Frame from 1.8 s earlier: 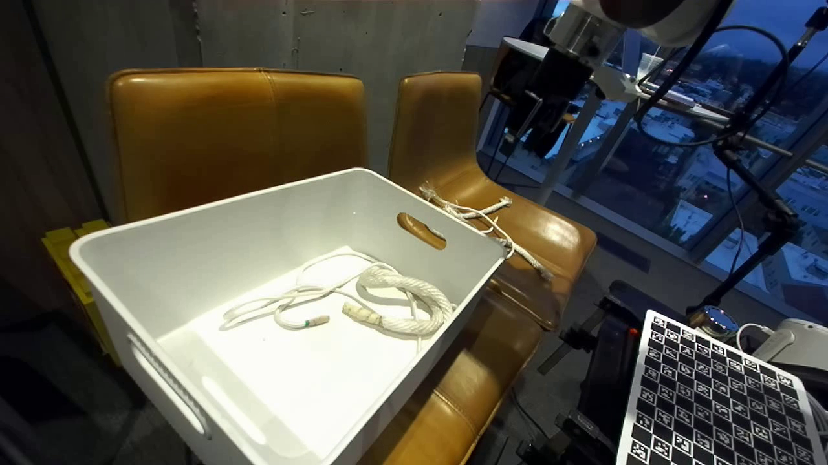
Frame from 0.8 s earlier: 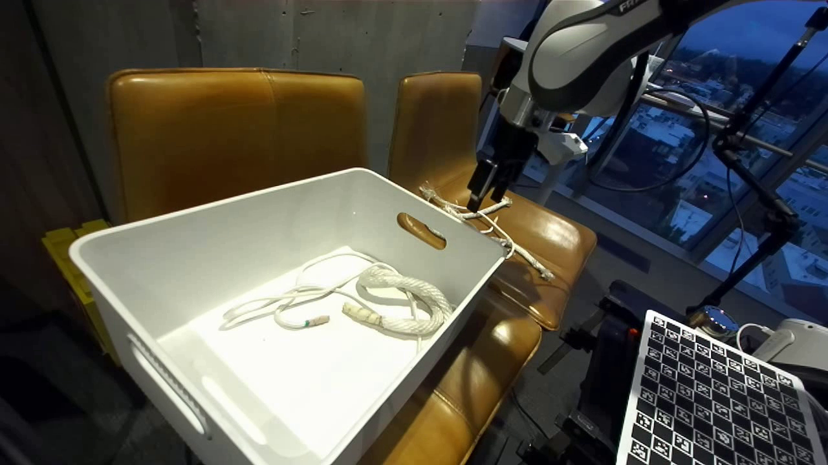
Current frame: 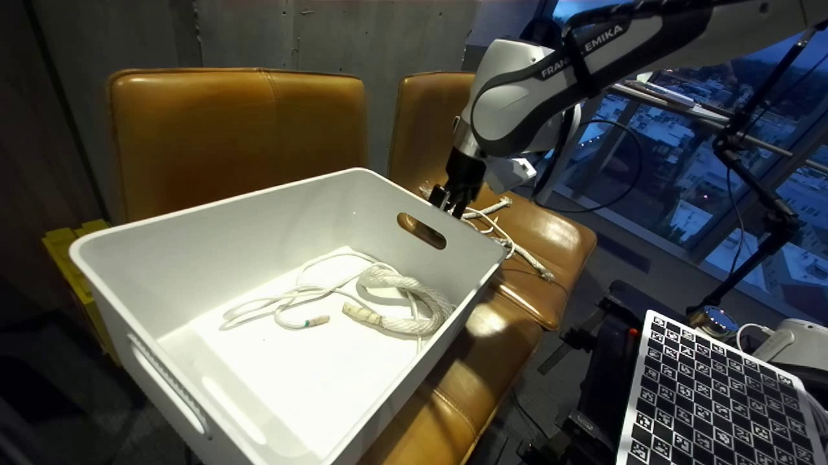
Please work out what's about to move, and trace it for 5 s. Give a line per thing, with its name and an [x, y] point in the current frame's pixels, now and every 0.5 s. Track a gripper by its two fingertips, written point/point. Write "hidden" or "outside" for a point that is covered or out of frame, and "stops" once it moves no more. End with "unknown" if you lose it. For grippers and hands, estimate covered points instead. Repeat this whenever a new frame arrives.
thick white braided rope: [481, 230] [481, 230] [496, 231] [515, 231] [521, 214] [510, 163] [512, 105] [494, 95] [478, 133] [439, 127] [386, 123]
thin white rope: [471, 223] [471, 223] [477, 225] [484, 225] [492, 225] stops
gripper: [456, 218]/[432, 230] [442, 234]/[427, 244] [440, 236]/[432, 240] [482, 223]/[480, 224] [505, 178]/[502, 179] [520, 108]/[517, 108] outside outside [492, 42]/[489, 41] [446, 38]/[442, 37] [378, 20]/[371, 18]

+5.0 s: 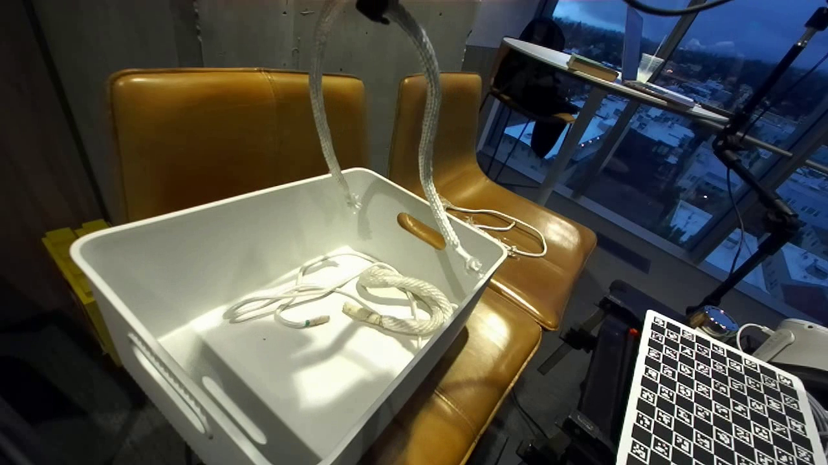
thick white braided rope: [386, 123] [375, 170] [380, 207] [346, 256] [311, 306] [298, 325] stops
gripper: [378, 20]/[371, 18] [359, 87]/[352, 87] [371, 140]/[365, 141] [390, 166]/[373, 174] [426, 141]/[388, 154] [482, 107]/[450, 103] [517, 122]/[489, 118] [533, 150]/[507, 149] [530, 171]/[503, 174] [532, 192]/[506, 196] [545, 201]/[520, 204]

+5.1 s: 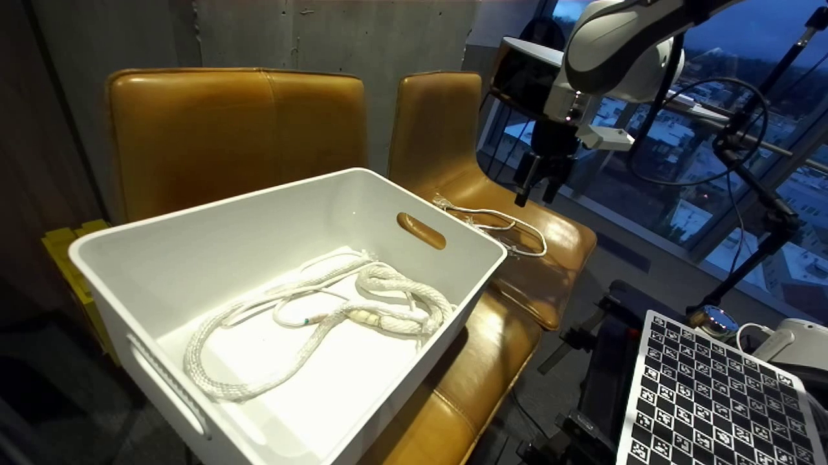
thin white rope: [495, 229] [495, 229] [495, 229] [495, 229] [495, 229] [495, 229] [495, 229] [493, 225] [479, 205] [463, 200] [418, 187]
gripper: [547, 202]/[521, 206] [552, 211]/[527, 216] [552, 219]/[528, 225] [553, 222]/[530, 230] [558, 225]/[534, 233] [544, 230]/[525, 238] [536, 234]/[530, 237] [527, 219]/[526, 219] [498, 170]/[497, 171] [472, 170]/[471, 171] [436, 135]/[435, 136]

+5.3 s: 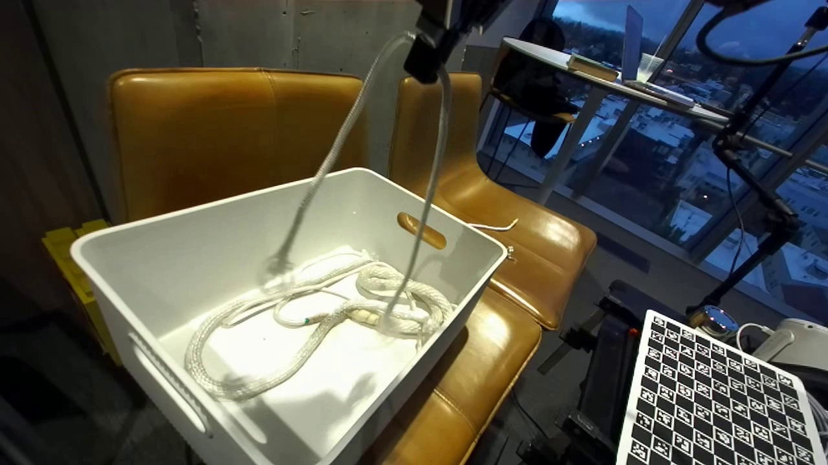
thin white rope: [370, 174] [414, 181] [396, 300] stops
gripper: [421, 78]/[419, 78] [433, 111]/[432, 111] [445, 138]/[427, 146] [511, 133]/[486, 144] [549, 179]/[528, 187] [547, 199]/[525, 208] [528, 201]/[507, 211] [513, 216]/[493, 229] [512, 237]/[495, 250] [518, 245]/[512, 249] [519, 237]/[519, 237]

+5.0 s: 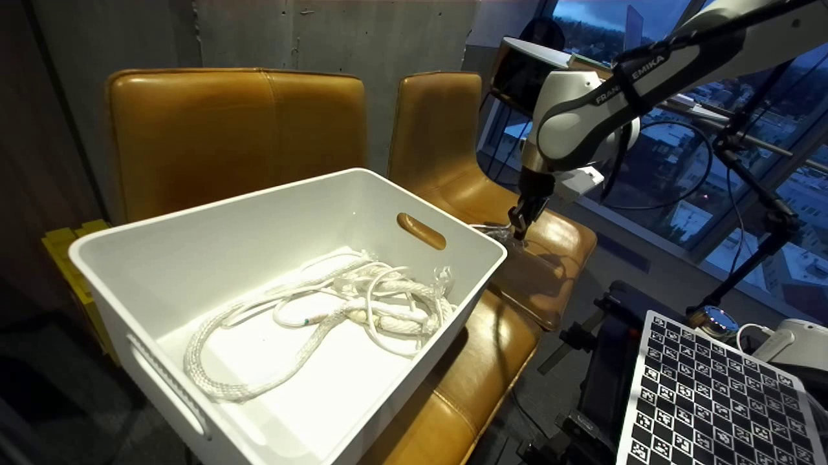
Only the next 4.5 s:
short frayed white rope: [493, 232] [473, 196] [443, 141] [431, 132] [444, 194] [449, 213] [446, 232] [394, 342] [391, 349] [391, 349]
gripper: [519, 237]/[519, 237] [493, 187]/[492, 187] [461, 113]/[460, 113] [462, 87]/[461, 88] [490, 159]/[489, 160] [508, 191]/[507, 192] [493, 163]/[489, 166] [499, 145]/[478, 154] [516, 146]/[486, 148] [515, 147]/[486, 149]

